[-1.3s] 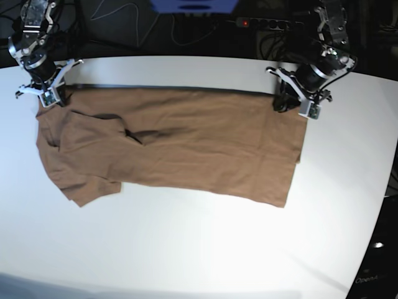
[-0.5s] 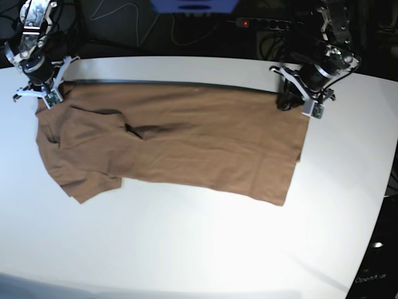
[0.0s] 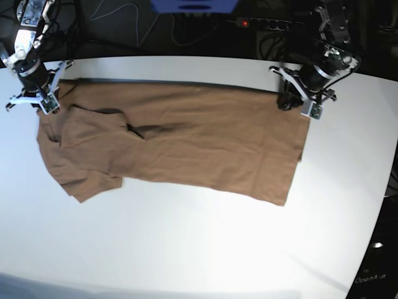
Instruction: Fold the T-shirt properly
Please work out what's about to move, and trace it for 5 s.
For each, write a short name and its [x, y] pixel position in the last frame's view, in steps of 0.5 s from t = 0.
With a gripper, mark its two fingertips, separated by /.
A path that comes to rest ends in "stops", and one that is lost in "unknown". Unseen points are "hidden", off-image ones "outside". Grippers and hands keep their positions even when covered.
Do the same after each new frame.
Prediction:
robot's left gripper: [300, 103]/[298, 102] [306, 99]/[304, 98] [311, 109]/[309, 109] [332, 151]/[305, 141] [357, 183]/[332, 174] [355, 169]/[330, 160] [358, 161]/[333, 151] [358, 155]/[332, 145] [358, 155]/[332, 146] [357, 156]/[332, 147] [346, 155]/[321, 146]
robot's right gripper: [88, 104]/[87, 104] [89, 99]/[88, 99] [89, 99]/[88, 99] [88, 137]/[70, 148] [59, 177]/[38, 186] [97, 184]/[77, 197] [119, 191]/[100, 203] [97, 199]/[78, 208] [100, 185]/[81, 191] [100, 181]/[88, 184] [95, 182]/[94, 182]

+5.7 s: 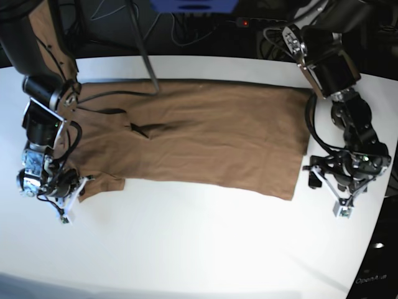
brown T-shirt: [175, 135] [175, 135] [175, 135] [175, 135] [175, 135] [175, 134] [175, 131] [175, 125] [173, 116] [171, 107] [171, 101]
robot's left gripper: [345, 185]/[321, 181] [315, 185]/[293, 183] [308, 193]/[286, 195] [297, 196]/[275, 195] [291, 194]/[288, 193] [296, 189]/[294, 189] [304, 190]/[301, 189] [307, 173]/[305, 173] [309, 159]/[307, 158] [312, 142]/[310, 141] [331, 127]/[329, 126]
robot's right gripper: [95, 180]/[94, 181] [95, 180]/[94, 180] [95, 179]/[94, 180] [95, 179]/[94, 180] [95, 179]/[94, 180] [97, 179]/[96, 180] [92, 168]/[91, 168] [86, 154]/[85, 155] [86, 138]/[85, 139] [92, 112]/[90, 113] [101, 89]/[100, 90]

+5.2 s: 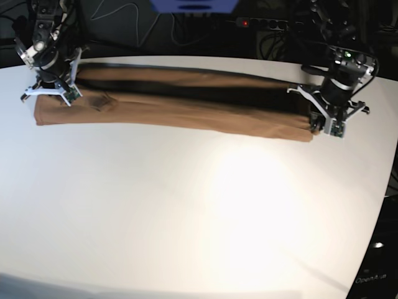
robot's left gripper: [332, 126]/[329, 126] [327, 113]/[325, 113] [337, 112]/[321, 108] [338, 114]/[319, 109] [342, 117]/[323, 112] [354, 123]/[334, 119] [353, 119]/[335, 115] [330, 124]/[328, 123] [310, 123]/[308, 122] [308, 131]/[306, 130] [315, 119]/[314, 119]
robot's right gripper: [102, 87]/[101, 88] [97, 86]/[93, 89] [106, 77]/[84, 94] [90, 82]/[66, 97] [68, 89]/[43, 101] [53, 97]/[39, 102] [45, 107]/[31, 113] [49, 109]/[35, 115] [51, 109]/[37, 115] [36, 141]/[21, 146] [63, 124]/[49, 129]

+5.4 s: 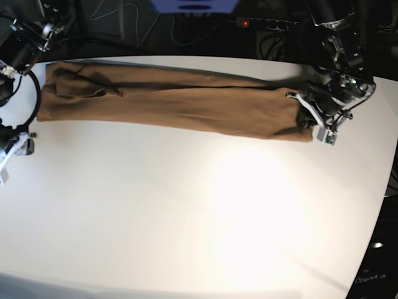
brown T-shirt: [175, 100] [175, 100] [176, 100] [178, 102] [177, 107] [170, 115] [168, 115] [168, 115] [169, 118] [172, 119] [174, 121]
robot's left gripper: [315, 117]/[313, 116] [316, 117]/[314, 116] [313, 116]/[312, 116] [315, 115]/[313, 115] [313, 113]/[311, 113] [302, 125]/[300, 125] [298, 126]/[296, 125] [297, 124]/[296, 124] [297, 123]/[296, 123] [302, 122]/[300, 122] [310, 125]/[308, 125]
robot's right gripper: [60, 144]/[43, 147] [61, 110]/[47, 110] [62, 107]/[58, 107] [75, 103]/[72, 103] [72, 122]/[70, 122] [58, 125]/[55, 125] [39, 133]/[36, 134] [70, 135]/[69, 135] [87, 103]/[86, 103] [95, 113]/[94, 114] [93, 114]/[92, 114]

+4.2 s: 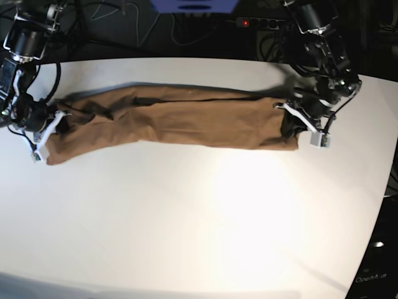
brown T-shirt: [170, 120] [173, 118] [175, 123] [176, 127] [177, 130] stops
robot's left gripper: [297, 123]/[296, 123] [305, 121]/[303, 121] [315, 129]/[313, 128] [317, 139]/[316, 138] [332, 168]/[330, 168] [354, 133]/[339, 131] [354, 121]/[339, 120] [358, 136]/[344, 137] [339, 128]/[315, 131] [319, 145]/[297, 148] [320, 144]/[299, 148]

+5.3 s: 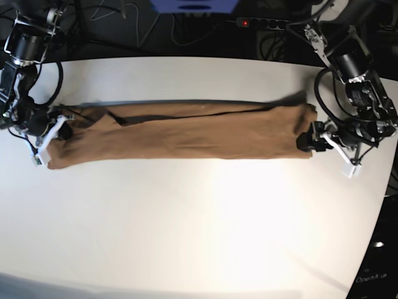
brown T-shirt: [179, 132] [179, 132] [179, 132] [178, 133] [174, 133] [170, 132] [162, 135] [153, 141] [144, 141] [141, 141] [141, 141]
robot's left gripper: [330, 137]/[309, 140] [327, 137]/[305, 138] [320, 137]/[305, 136] [309, 140]/[297, 139] [297, 138]/[295, 138] [292, 138]/[290, 137] [259, 173]/[257, 171] [226, 178]/[224, 177] [184, 179]/[181, 179] stops
robot's right gripper: [97, 118]/[96, 118] [97, 118]/[96, 119] [98, 119]/[97, 119] [99, 120]/[98, 120] [99, 120]/[99, 120] [100, 120]/[99, 120] [100, 121]/[99, 121] [105, 124]/[104, 125] stops

